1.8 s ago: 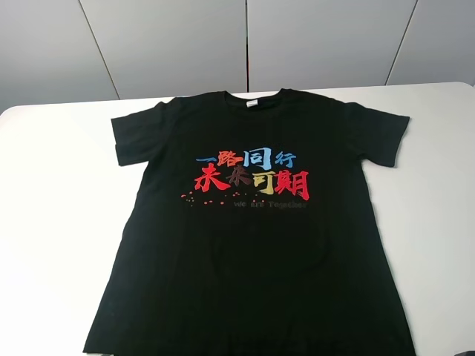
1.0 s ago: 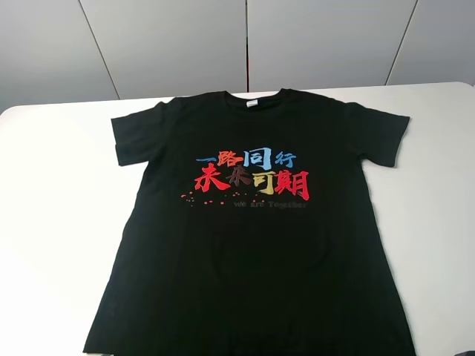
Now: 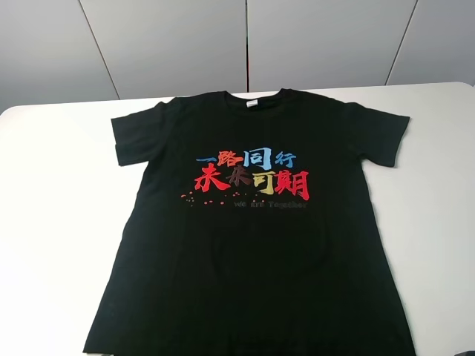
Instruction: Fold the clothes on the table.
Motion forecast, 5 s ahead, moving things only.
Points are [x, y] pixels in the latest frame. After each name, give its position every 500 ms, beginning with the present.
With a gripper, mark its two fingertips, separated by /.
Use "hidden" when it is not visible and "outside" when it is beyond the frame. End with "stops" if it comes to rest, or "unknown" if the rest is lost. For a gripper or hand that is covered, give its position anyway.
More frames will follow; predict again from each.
left gripper: outside outside outside outside [131, 151]/[134, 148] [137, 163]/[140, 159] [140, 184]/[144, 172] [146, 195]/[150, 177] stops
right gripper: outside outside outside outside [389, 127]/[385, 122] [374, 160]/[370, 153] [361, 181]/[358, 166] [353, 185]/[351, 165] [350, 195]/[348, 175] [349, 202]/[346, 182] [347, 200]/[344, 182]

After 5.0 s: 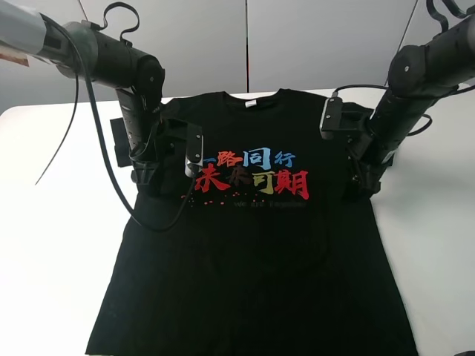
black printed T-shirt: [255, 227] [255, 227] [254, 227] [256, 229] [256, 230] [256, 173] [251, 123] [245, 159] [242, 187] [244, 170] [246, 173]
left gripper: [150, 196]/[153, 177] [149, 195]/[152, 178] [149, 195]/[152, 179] [147, 193]/[149, 185] [148, 189]/[150, 184] [151, 122]/[153, 118] [138, 89]/[141, 85] [104, 156]/[107, 151] [91, 194]/[94, 189] [113, 166]/[118, 159] [124, 162]/[132, 151]
right gripper: [347, 200]/[344, 182] [348, 200]/[345, 183] [348, 201]/[345, 185] [349, 195]/[347, 187] [350, 192]/[347, 186] [352, 125]/[349, 120] [352, 90]/[350, 85] [355, 164]/[352, 159] [351, 192]/[348, 186] [339, 136]/[335, 130] [331, 124]/[327, 117]

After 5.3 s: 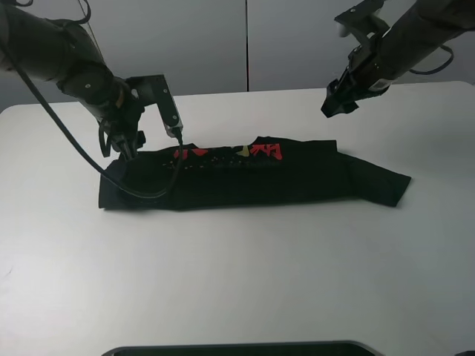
black printed T-shirt: [248, 175] [248, 175] [247, 175] [255, 171] [320, 160] [307, 161] [269, 168] [252, 175] [222, 170] [218, 168] [260, 158]
left gripper: [131, 160]/[140, 146] [120, 133]/[125, 112] [120, 130]/[125, 110] [120, 130]/[125, 110] [120, 130]/[124, 110] [120, 131]/[124, 111] [122, 130]/[126, 111] stops
right gripper: [327, 117]/[323, 109] [327, 147]/[323, 122] [320, 166]/[315, 147] [330, 148]/[326, 137] [390, 106]/[385, 96] [334, 91]/[328, 79] [253, 110]/[247, 97] [215, 141]/[208, 129] [189, 112]/[184, 99] [218, 119]/[213, 108] [279, 100]/[274, 89]

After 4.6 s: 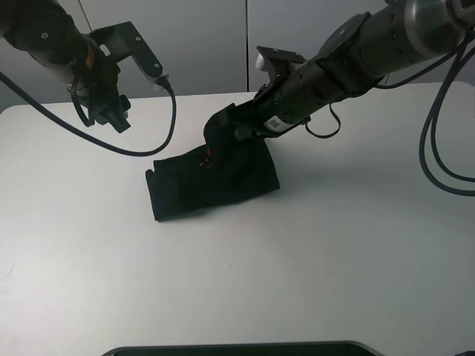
black printed T-shirt: [219, 168] [270, 155] [322, 142] [292, 142] [281, 146] [271, 151] [262, 153] [256, 149] [256, 149] [257, 150] [260, 151]
right gripper: [226, 124]/[221, 113] [293, 94]/[288, 83] [359, 64]/[354, 53] [277, 62]/[272, 50] [249, 91]/[248, 74] [225, 120]/[227, 98] [202, 141]/[208, 114] [188, 123]/[198, 94] [184, 120]/[198, 85] [185, 131]/[203, 89] [196, 151]/[217, 110]

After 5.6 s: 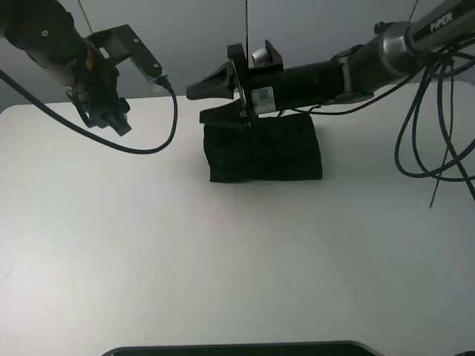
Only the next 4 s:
left gripper: [125, 133]/[128, 114] [78, 75]/[79, 57] outside outside outside outside outside outside outside

